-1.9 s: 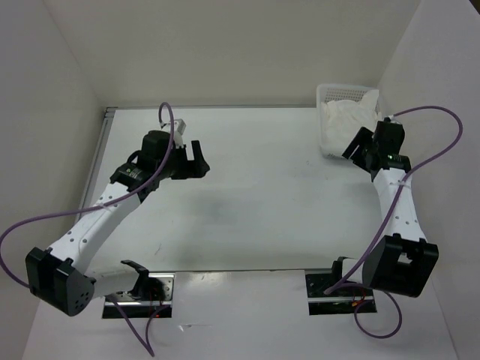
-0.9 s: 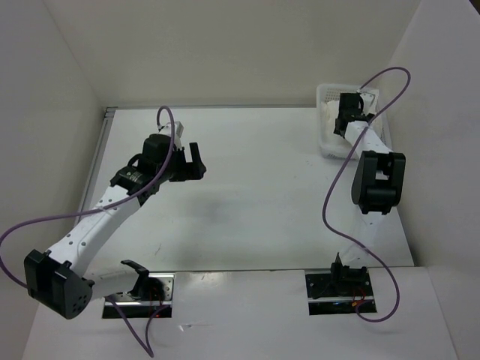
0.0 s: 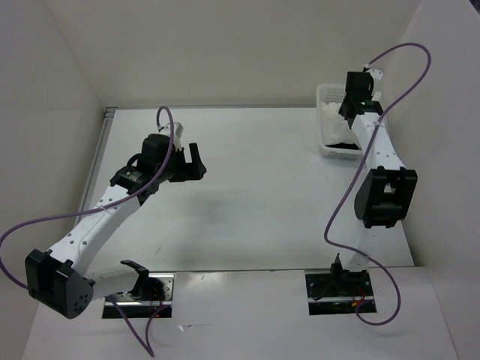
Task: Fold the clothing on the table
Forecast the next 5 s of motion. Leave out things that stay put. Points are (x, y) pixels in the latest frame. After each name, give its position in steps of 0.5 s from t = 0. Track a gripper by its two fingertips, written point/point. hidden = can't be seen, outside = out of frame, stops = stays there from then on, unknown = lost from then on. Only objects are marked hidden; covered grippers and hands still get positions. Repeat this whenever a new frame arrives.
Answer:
white ruffled skirt: (350, 121) (333, 129) (263, 227) (263, 233) (263, 237) (263, 237) (263, 237) (263, 237) (263, 237) (270, 228) (272, 210)
robot's left gripper: (181, 170)/(205, 169) (182, 171)/(205, 170) (180, 170)/(203, 168) (203, 187)/(221, 190) (251, 196)/(263, 200) (262, 185)/(274, 188) (250, 188)/(262, 189) (249, 190)/(261, 192) (249, 191)/(262, 193) (256, 200)/(268, 203) (260, 183)/(273, 185)
robot's right gripper: (352, 112)/(352, 112) (329, 88)/(329, 88) (304, 121)/(304, 121) (306, 142)/(318, 145) (302, 173)/(313, 176) (289, 185)/(298, 187) (277, 180)/(284, 181) (284, 176)/(289, 177) (283, 180)/(288, 181) (288, 176)/(288, 176) (284, 152)/(284, 152)

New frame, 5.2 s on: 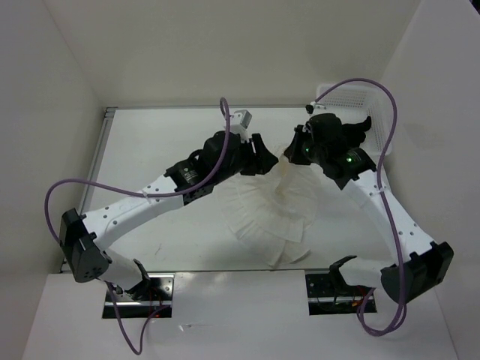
white ruffled skirt: (271, 203) (272, 204) (276, 207) (277, 199) (272, 199) (270, 200) (271, 199) (273, 199) (274, 199) (258, 184) (250, 196)
robot's left gripper: (264, 159)/(278, 160) (273, 164)/(285, 163) (264, 186)/(275, 185) (250, 194)/(261, 194) (235, 186)/(246, 186) (227, 188)/(247, 192) (232, 180)/(253, 186) (246, 178)/(264, 182) (250, 176)/(250, 176) (233, 160)/(233, 160) (212, 158)/(212, 158)
robot's right gripper: (285, 152)/(285, 152) (283, 156)/(283, 156) (281, 151)/(281, 151) (289, 130)/(289, 130) (304, 145)/(304, 145) (304, 145)/(304, 145) (304, 146)/(304, 146) (304, 145)/(304, 145) (304, 145)/(304, 145) (304, 147)/(304, 147) (301, 171)/(301, 171)

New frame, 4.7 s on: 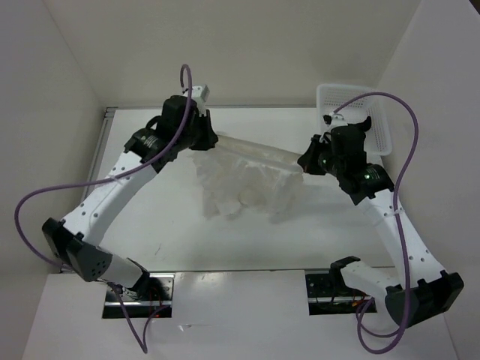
white ruffled skirt: (249, 175) (251, 209) (250, 201) (248, 192) (246, 184) (242, 190) (241, 196) (241, 195) (243, 182) stops
robot's left gripper: (217, 139)/(217, 139) (209, 165)/(209, 165) (213, 154)/(213, 154) (202, 94)/(202, 94) (213, 198)/(213, 198) (213, 207)/(213, 207) (205, 200)/(205, 200) (205, 172)/(205, 172) (206, 154)/(210, 153) (202, 130)/(219, 121) (208, 156)/(224, 150)
robot's right gripper: (300, 160)/(300, 160) (301, 177)/(301, 177) (286, 159)/(286, 159) (288, 113)/(288, 113) (281, 194)/(281, 194) (270, 207)/(270, 207) (267, 211)/(267, 211) (271, 188)/(271, 188) (274, 165)/(276, 165) (277, 129)/(281, 130) (255, 146)/(261, 144)

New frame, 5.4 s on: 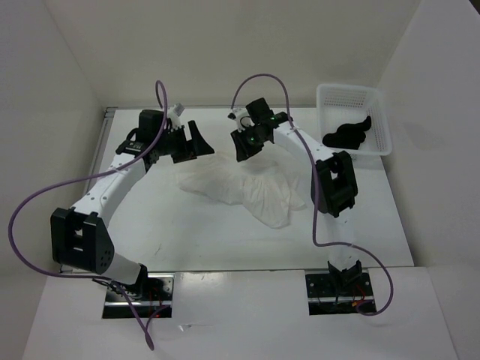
white ruffled skirt: (244, 183) (246, 176) (249, 170) (251, 151) (251, 150) (247, 168) (237, 188) (231, 195) stops
robot's left gripper: (198, 156)/(214, 151) (195, 164)/(212, 158) (195, 167)/(212, 162) (195, 168)/(212, 163) (196, 170)/(212, 165) (196, 170)/(212, 165) (188, 171)/(205, 166) (193, 177)/(205, 175) (206, 206)/(210, 206) (202, 212)/(213, 212) (196, 215)/(206, 214)
robot's right gripper: (238, 160)/(243, 158) (239, 168)/(239, 168) (245, 140)/(245, 140) (252, 144)/(252, 144) (257, 144)/(257, 144) (236, 138)/(236, 138) (221, 202)/(226, 200) (236, 177)/(242, 175) (238, 208)/(244, 206) (236, 211)/(242, 209) (243, 213)/(249, 211)

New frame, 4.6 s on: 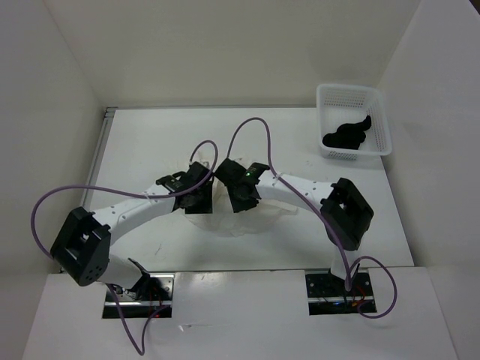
white ruffled skirt: (231, 195) (231, 195) (231, 195) (232, 194) (233, 193) (238, 193) stops
robot's left gripper: (200, 211)/(211, 211) (196, 215)/(206, 214) (197, 213)/(197, 213) (198, 208)/(198, 208) (197, 208)/(197, 208) (197, 210)/(197, 210) (198, 209)/(198, 209) (196, 211)/(196, 211) stops
robot's right gripper: (238, 211)/(244, 209) (243, 213)/(249, 211) (236, 213)/(244, 210) (224, 200)/(232, 198) (226, 192)/(235, 190) (249, 196)/(259, 193) (266, 191)/(276, 189) (252, 181)/(263, 179) (276, 171)/(287, 176) (269, 185)/(276, 192) (267, 188)/(274, 194)

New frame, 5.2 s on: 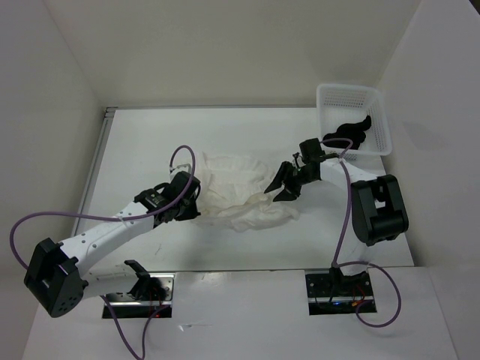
white ruffled skirt: (241, 193) (241, 193) (241, 193) (241, 193) (241, 193) (241, 193) (241, 193) (239, 193) (235, 201) (234, 179) (239, 121)
robot's left gripper: (195, 212)/(195, 212) (195, 213)/(195, 213) (195, 213)/(195, 213) (195, 213)/(195, 213) (195, 213)/(195, 213) (195, 213)/(195, 213) (195, 213)/(195, 213) (195, 213)/(195, 213) (196, 201)/(196, 201) (208, 186)/(208, 186) (196, 75)/(196, 75)
robot's right gripper: (265, 192)/(273, 199) (266, 193)/(272, 197) (262, 193)/(269, 195) (267, 194)/(273, 195) (256, 191)/(262, 191) (263, 198)/(269, 198) (269, 202)/(271, 202) (276, 199)/(276, 199) (266, 211)/(266, 211) (270, 183)/(270, 183) (283, 80)/(283, 80)

